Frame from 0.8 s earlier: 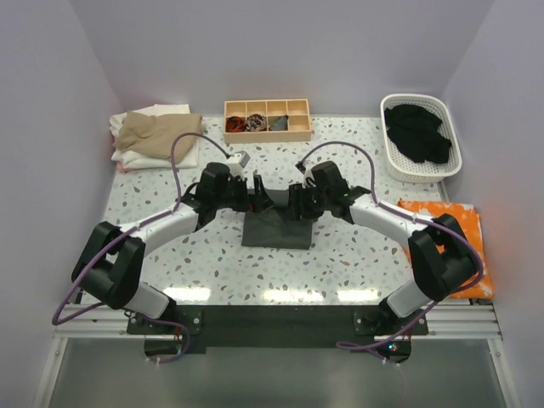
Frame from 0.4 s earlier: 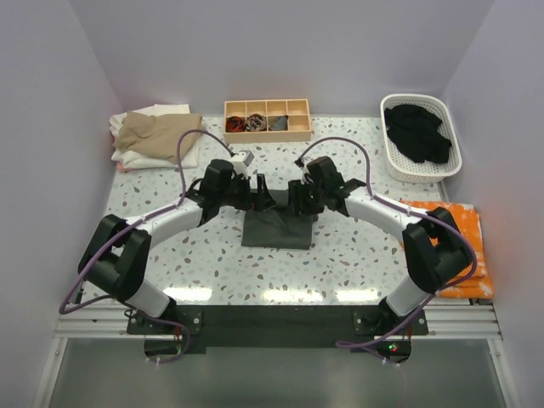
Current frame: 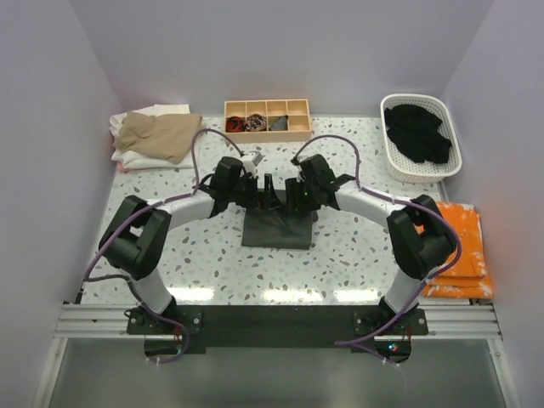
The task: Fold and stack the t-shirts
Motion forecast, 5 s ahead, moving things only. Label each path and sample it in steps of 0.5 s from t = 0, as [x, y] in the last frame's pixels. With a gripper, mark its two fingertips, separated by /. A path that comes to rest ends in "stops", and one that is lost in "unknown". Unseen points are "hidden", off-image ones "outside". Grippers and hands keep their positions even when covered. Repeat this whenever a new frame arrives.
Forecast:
dark gray t-shirt: [278, 219] [280, 214] [281, 209] [280, 207] [280, 207] [276, 209] [275, 210] [279, 211] [288, 208] [260, 153] [194, 129]
robot's left gripper: [259, 201]/[280, 204] [266, 186]/[286, 188] [253, 181]/[273, 182] [244, 179]/[265, 181] [243, 197]/[264, 198] [245, 202]/[266, 203] [242, 204]/[263, 205] [249, 205]/[268, 208] [273, 214]/[273, 214] [270, 154]/[271, 154] [185, 96]/[185, 96]
robot's right gripper: [286, 211]/[299, 209] [293, 194]/[305, 193] [301, 184]/[312, 184] [315, 179]/[328, 179] [307, 197]/[319, 198] [300, 204]/[302, 205] [303, 197]/[318, 197] [310, 195]/[326, 195] [313, 199]/[329, 198] [316, 203]/[333, 203] [315, 207]/[332, 206]

